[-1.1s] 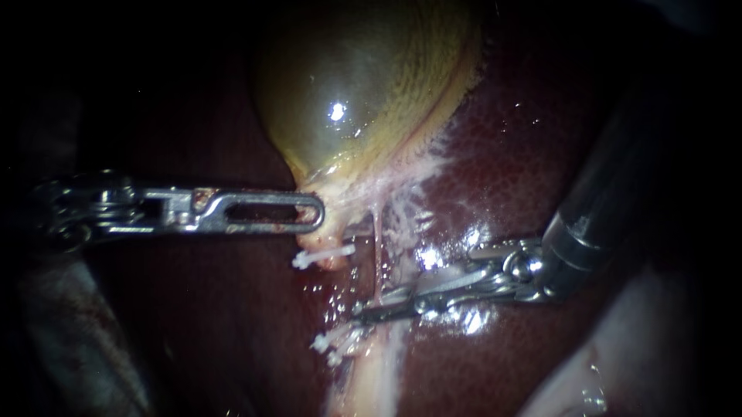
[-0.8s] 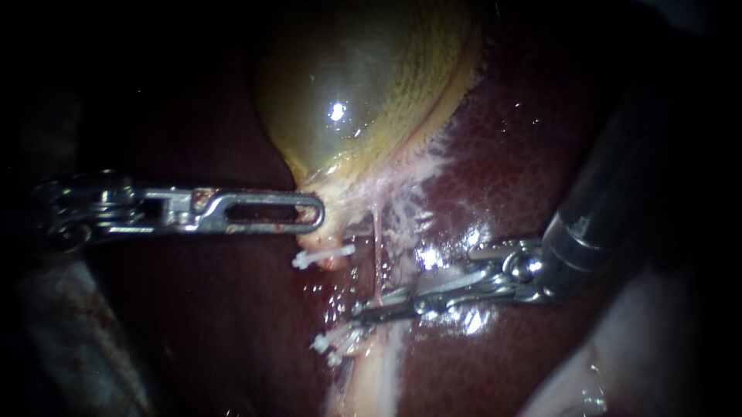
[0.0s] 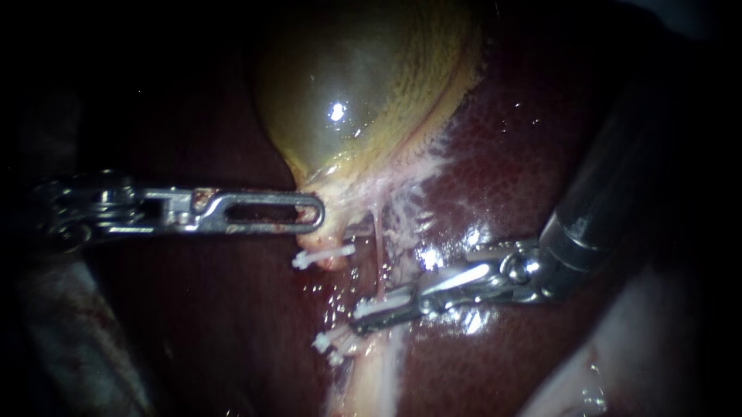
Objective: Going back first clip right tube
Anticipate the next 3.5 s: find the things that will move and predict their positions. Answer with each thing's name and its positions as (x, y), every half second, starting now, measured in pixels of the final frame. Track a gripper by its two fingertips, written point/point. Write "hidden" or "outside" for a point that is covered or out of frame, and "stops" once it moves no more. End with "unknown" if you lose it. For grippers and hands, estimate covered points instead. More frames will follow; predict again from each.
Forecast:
white surgical clip: (381, 305) (381, 303) (383, 303) (380, 306) (380, 306) (393, 305) (398, 305) (400, 303)
yellow-green gallbladder: (362, 95) (362, 95) (362, 95) (362, 95) (362, 95) (373, 93) (378, 91) (381, 89)
white surgical clip: (322, 256) (322, 256) (322, 256) (322, 256) (322, 256) (341, 256) (358, 258) (374, 254)
left gripper: (323, 210)/(321, 217) (324, 210)/(322, 217) (326, 210)/(323, 217) (326, 210)/(323, 217) (326, 211)/(323, 218) (342, 211)/(339, 218) (358, 213)/(355, 220) (374, 207)/(372, 215)
right gripper: (357, 309)/(352, 328) (366, 292)/(353, 329) (378, 261)/(361, 312) (410, 236)/(400, 290) (456, 213)/(449, 268) (508, 218)/(503, 277) (498, 216)/(494, 274) (493, 215)/(487, 275)

